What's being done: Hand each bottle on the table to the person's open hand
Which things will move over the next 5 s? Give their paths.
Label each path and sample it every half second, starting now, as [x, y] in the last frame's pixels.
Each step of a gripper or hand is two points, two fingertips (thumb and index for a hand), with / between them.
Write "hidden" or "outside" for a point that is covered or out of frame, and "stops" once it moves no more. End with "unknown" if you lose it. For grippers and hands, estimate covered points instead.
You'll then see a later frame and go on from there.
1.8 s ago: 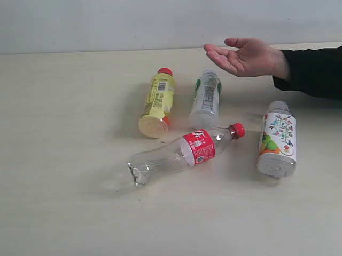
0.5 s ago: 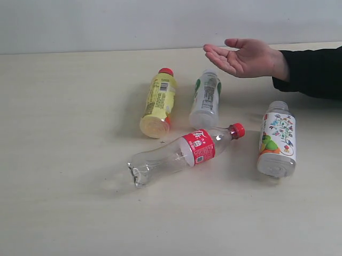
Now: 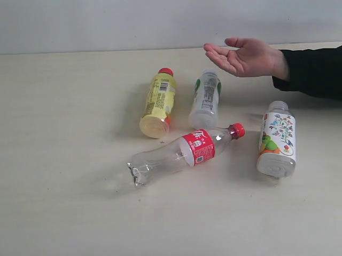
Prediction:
clear cola bottle with red label: [183, 154] [183, 154] [183, 154] [183, 154] [183, 154] [183, 154] [183, 152] [182, 151] [181, 151] [166, 166] [181, 157]
robot's left gripper: outside outside [5, 106]/[5, 106] [86, 113]/[86, 113] [151, 129]/[175, 160] [162, 139]/[179, 171] [159, 152]/[176, 183] [162, 157]/[173, 177] [162, 158]/[172, 177] [143, 173]/[152, 193] [156, 168]/[167, 188]

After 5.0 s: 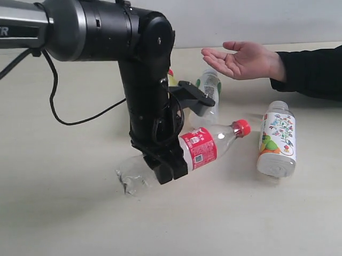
clear cola bottle with red label: [181, 157] [254, 91] [264, 43] [269, 9] [255, 29] [242, 49] [242, 52] [243, 53] [244, 54] hidden hidden
person's hand: [223, 45]/[201, 51] [223, 45]/[201, 51] [223, 45]/[202, 51] [223, 45]/[202, 51] [225, 46]/[203, 52] [226, 46]/[204, 53] [227, 46]/[205, 53] [228, 44]/[208, 54] [229, 43]/[209, 54] outside outside
robot's left gripper: [156, 168]/[167, 188] [222, 118]/[243, 136] [266, 38]/[297, 42] [263, 15]/[292, 0] [265, 48]/[281, 27] [259, 70]/[271, 52] [260, 71]/[274, 50] [258, 76]/[279, 44] [271, 82]/[294, 49] [285, 79]/[313, 45] [312, 61]/outside

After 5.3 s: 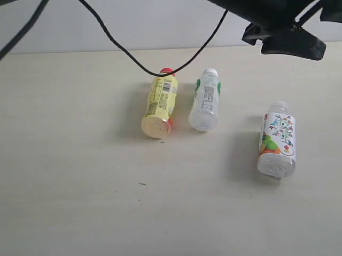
white bottle with green label: [206, 101] [206, 101] [206, 101] [206, 101] [208, 100] [211, 100] [213, 99] [211, 103] [210, 108] [217, 93] [226, 68]
person's hand: outside [295, 11]/[284, 19] [239, 38]/[224, 44] [224, 45]/[207, 51] [223, 46]/[206, 51] [222, 47]/[205, 52] [221, 48]/[204, 52] [221, 48]/[204, 53] [221, 48]/[203, 54] [221, 49]/[203, 56] [222, 49]/[202, 57]
robot's left gripper: [335, 61]/outside [192, 38]/[239, 56] [186, 68]/[224, 89] [211, 91]/[246, 109] [203, 107]/[236, 123] [203, 112]/[234, 126] [204, 113]/[233, 126] [194, 113]/[221, 129] [203, 119]/[231, 143] [206, 96]/[232, 125] [213, 68]/[245, 98]

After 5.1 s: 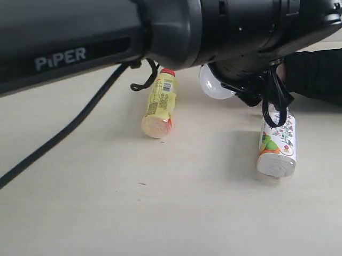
person's hand: [222, 49]/[202, 58] [223, 49]/[201, 59] [223, 50]/[201, 61] [223, 53]/[202, 64] [223, 57]/[204, 68] [224, 56]/[207, 69] [227, 54]/[211, 67] outside outside outside [222, 44]/[200, 50]
robot's left gripper: [214, 61]/[248, 91] [224, 34]/[265, 64] [261, 2]/[307, 25] [244, 40]/[279, 55] [234, 61]/[267, 74] [234, 66]/[268, 78] [219, 57]/[268, 74] [232, 24]/[289, 50] outside/[322, 26] [290, 24]/[295, 28] outside

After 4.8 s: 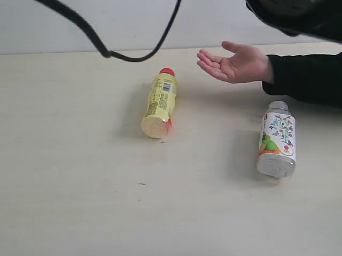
yellow bottle with red cap: [160, 104] [160, 104] [160, 104] [160, 104] [160, 104] [160, 104] [162, 102] [169, 85] [234, 50] [263, 19] [249, 28]
person's hand: [222, 44]/[200, 51] [222, 45]/[200, 50] [222, 45]/[200, 52] [222, 46]/[201, 52] [222, 46]/[201, 53] [222, 47]/[202, 54] [222, 48]/[202, 55] [222, 52]/[209, 60] [221, 53]/[203, 61] [221, 53]/[202, 61] [221, 53]/[200, 62]
robot's left gripper: [288, 8]/[289, 8] outside [143, 35]/[144, 35] [161, 75]/[162, 75] [150, 100]/[192, 110] [151, 111]/[192, 122] [156, 112]/[181, 120] [163, 98]/[189, 105] [219, 63]/[253, 74] [270, 24]/[316, 17] [246, 38]/[282, 27]

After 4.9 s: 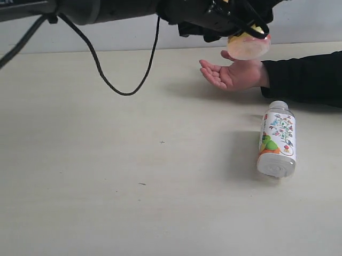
yellow bottle with red cap: [248, 23] [245, 42] [239, 50] [233, 59] [231, 62] [230, 65] [229, 67] [229, 67] hidden hidden hidden
person's hand: [221, 53]/[200, 61] [222, 54]/[201, 62] [223, 54]/[201, 62] [223, 54]/[202, 63] [226, 54]/[203, 63] [228, 54]/[204, 62] [230, 53]/[205, 61] [231, 52]/[206, 60] outside outside outside
robot's left gripper: [246, 32]/[284, 20] [230, 69]/[258, 58] [239, 73]/[265, 63] [238, 80]/[263, 68] [232, 89]/[266, 72] [221, 95]/[257, 83] [230, 74]/[275, 71] [281, 39]/[282, 39] [187, 76]/[187, 76] [87, 153]/[87, 153] [25, 204]/[25, 205]

